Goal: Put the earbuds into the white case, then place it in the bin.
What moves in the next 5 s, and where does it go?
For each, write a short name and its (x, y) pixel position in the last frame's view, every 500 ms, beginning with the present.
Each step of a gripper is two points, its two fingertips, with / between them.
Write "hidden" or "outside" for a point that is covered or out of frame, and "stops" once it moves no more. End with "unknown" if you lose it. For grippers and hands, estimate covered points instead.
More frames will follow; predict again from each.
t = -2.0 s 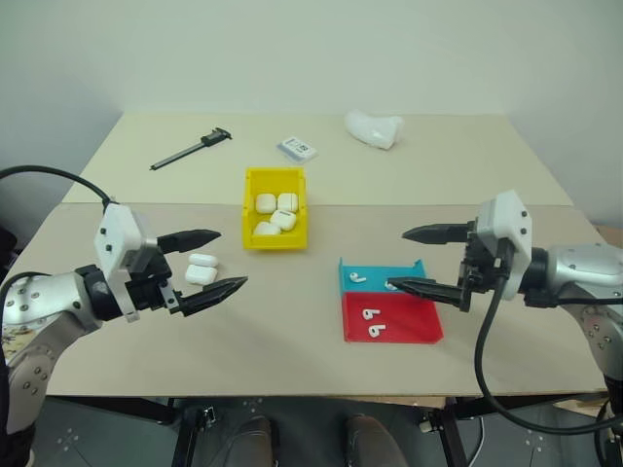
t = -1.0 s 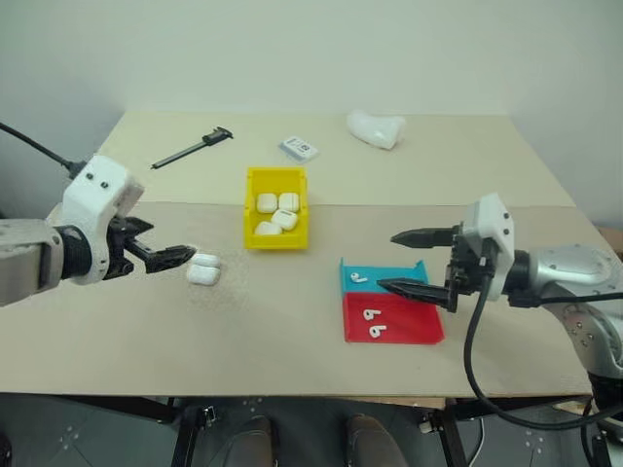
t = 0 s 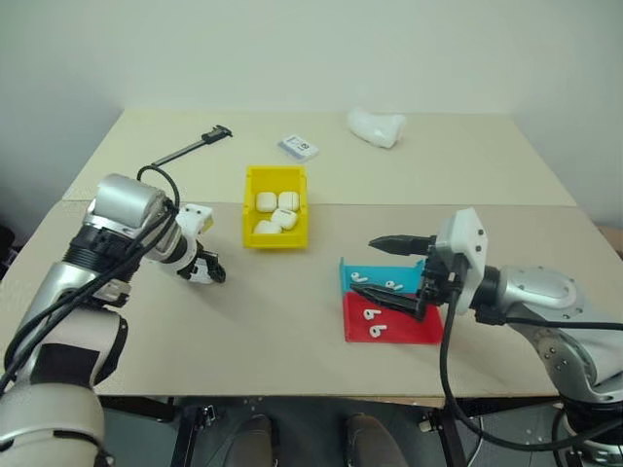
white earbud charging case: (201, 270) (189, 268) (187, 253) (232, 269) (276, 285) (258, 299) (248, 310) (245, 314) (246, 312) (261, 214) (313, 228)
left gripper: (201, 259)/(223, 279) (187, 256)/(207, 274) (183, 245)/(207, 265) (231, 257)/(246, 286) (278, 269)/(284, 306) (258, 282)/(258, 321) (243, 292)/(240, 332) (239, 297)/(236, 336) (239, 298)/(240, 330) (255, 207)/(272, 238) (304, 219)/(326, 259)
right gripper: (368, 243)/(349, 286) (367, 243)/(348, 286) (370, 243)/(350, 285) (379, 244)/(360, 286) (388, 244)/(369, 286) (382, 248)/(362, 291) (375, 251)/(355, 294) (370, 253)/(351, 297) (369, 257)/(350, 301) (392, 252)/(375, 298) (391, 298)/(382, 326)

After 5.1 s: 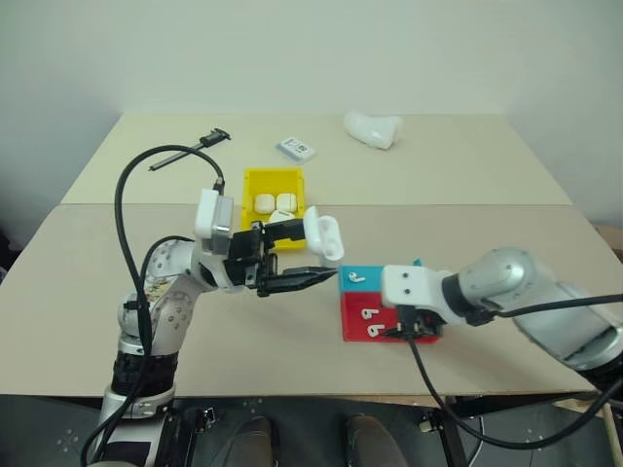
white earbud charging case: (325, 237) (326, 239) (324, 239) (325, 240) (328, 237) (340, 219) (347, 209) (346, 210) (347, 209) (328, 205) (312, 202)
white earbud: (376, 330) (376, 330) (376, 330) (377, 326) (378, 303) (373, 201) (355, 174) (353, 187) (352, 196) (332, 193) (316, 190)
left gripper: (315, 228)/(338, 270) (315, 228)/(338, 272) (312, 230)/(337, 273) (314, 229)/(337, 273) (317, 226)/(340, 270) (331, 212)/(352, 251) (339, 204)/(360, 242) (338, 204)/(359, 243) (339, 203)/(359, 242) (320, 201)/(343, 239) (304, 198)/(329, 236)
right gripper: (389, 309)/(383, 334) (381, 319)/(375, 339) (377, 324)/(374, 338) (377, 320)/(374, 332) (376, 295)/(373, 306) (375, 186)/(369, 194) (359, 152)/(349, 165) (363, 158)/(345, 185) (365, 163)/(342, 199) (361, 209)/(352, 241) (356, 249)/(360, 276)

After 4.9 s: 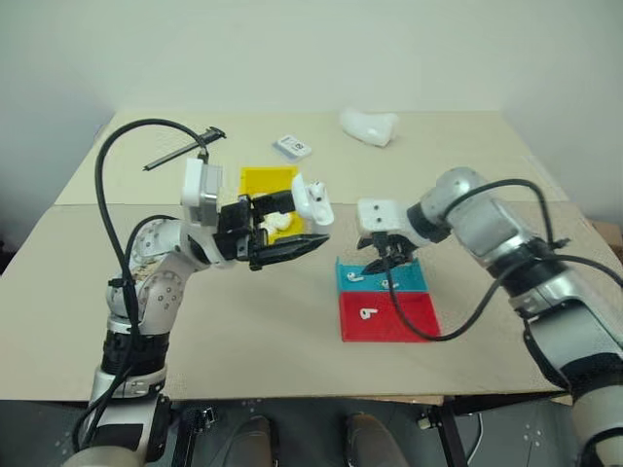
white earbud charging case: (312, 202) (310, 198) (310, 198) (317, 200) (336, 191) (344, 186) (352, 208) (356, 223) (332, 192) (286, 177) (282, 201)
white earbud: (316, 192) (312, 186) (312, 186) (320, 188) (339, 179) (348, 175) (356, 197) (365, 218) hidden hidden hidden
white earbud: (356, 278) (356, 278) (355, 276) (382, 202) (369, 188) (356, 190) (363, 213) (370, 233) hidden hidden hidden
left gripper: (305, 198)/(330, 236) (300, 194)/(327, 233) (300, 194)/(327, 233) (308, 196)/(334, 234) (326, 188)/(352, 225) (336, 185)/(360, 220) (345, 203)/(365, 239) (349, 214)/(366, 249) (319, 186)/(346, 214) (270, 172)/(304, 179) (267, 188)/(303, 191)
right gripper: (357, 245)/(361, 273) (351, 263)/(356, 285) (352, 270)/(355, 281) (381, 199)/(377, 207) (368, 185)/(362, 194) (360, 181)/(352, 197) (372, 168)/(368, 177) (362, 181)/(360, 185) (387, 196)/(386, 199) (373, 229)/(373, 232) (364, 232)/(363, 234)

